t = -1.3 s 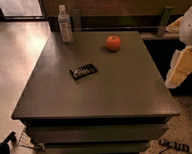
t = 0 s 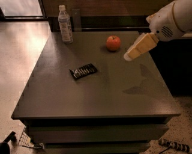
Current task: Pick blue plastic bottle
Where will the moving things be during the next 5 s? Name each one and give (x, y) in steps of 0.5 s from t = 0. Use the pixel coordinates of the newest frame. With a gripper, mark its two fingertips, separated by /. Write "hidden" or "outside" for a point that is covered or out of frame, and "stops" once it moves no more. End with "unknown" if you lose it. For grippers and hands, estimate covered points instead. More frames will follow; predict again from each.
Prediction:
robot gripper: (127, 58)/(148, 19) (117, 42)/(140, 10) (107, 26)/(132, 1) (90, 30)/(116, 6) (75, 31)/(102, 11) (67, 32)/(91, 14) (62, 32)/(86, 17) (57, 30)/(80, 15) (51, 27)/(73, 14) (53, 25)/(68, 15) (56, 23)/(64, 17)

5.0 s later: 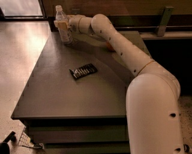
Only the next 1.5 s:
clear plastic bottle: (64, 26) (63, 24) (62, 22) (61, 20)
robot gripper: (56, 23)/(64, 17) (54, 21)/(63, 14) (53, 18)/(62, 11) (53, 16)/(61, 9)

